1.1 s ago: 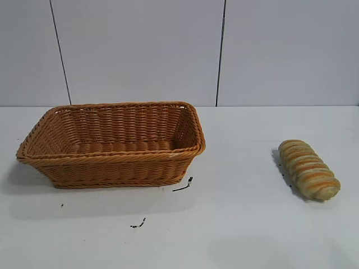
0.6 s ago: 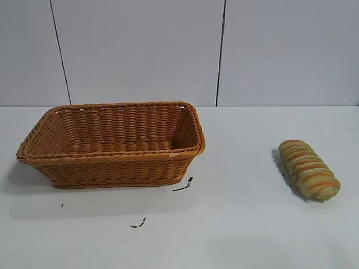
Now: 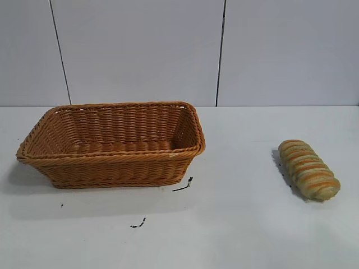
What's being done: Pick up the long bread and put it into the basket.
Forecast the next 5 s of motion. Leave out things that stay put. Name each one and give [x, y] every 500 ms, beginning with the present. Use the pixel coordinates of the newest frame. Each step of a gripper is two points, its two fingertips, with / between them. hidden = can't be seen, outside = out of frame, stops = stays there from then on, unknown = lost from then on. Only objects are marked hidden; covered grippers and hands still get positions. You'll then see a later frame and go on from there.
long striped bread loaf: [309, 170] [309, 170] [309, 170] [309, 170] [309, 170] [312, 88] [249, 34] [143, 55] [114, 115] [114, 140] [111, 147]
black robot gripper: outside outside [288, 132]/[341, 128] [278, 174]/[329, 169] [296, 171]/[315, 166] [299, 90]/[318, 84] [238, 39]/[255, 33] [138, 65]/[148, 57] [112, 125]/[121, 118] [110, 140]/[120, 132] [119, 102]/[136, 95]

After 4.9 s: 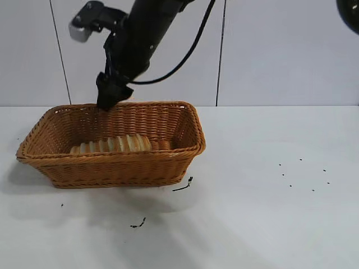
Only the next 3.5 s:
black robot gripper: [103, 110]/[116, 101] [170, 77]/[200, 74] [249, 66]/[289, 67] outside outside outside outside outside

